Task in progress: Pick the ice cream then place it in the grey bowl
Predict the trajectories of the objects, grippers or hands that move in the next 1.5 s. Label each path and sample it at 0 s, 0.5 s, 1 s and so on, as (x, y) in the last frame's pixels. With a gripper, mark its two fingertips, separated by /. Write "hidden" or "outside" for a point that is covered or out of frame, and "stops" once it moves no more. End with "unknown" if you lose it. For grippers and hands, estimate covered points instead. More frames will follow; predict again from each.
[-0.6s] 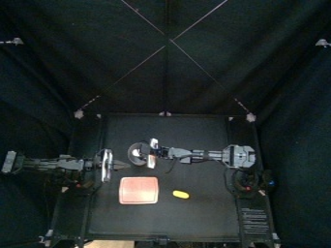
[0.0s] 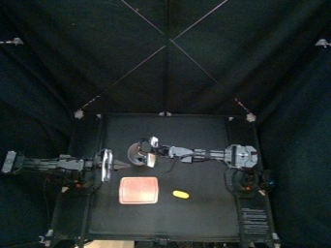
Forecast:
right gripper: (139, 144)/(137, 159) (155, 148)/(153, 162) (173, 152)/(172, 166) (191, 156)/(191, 170)

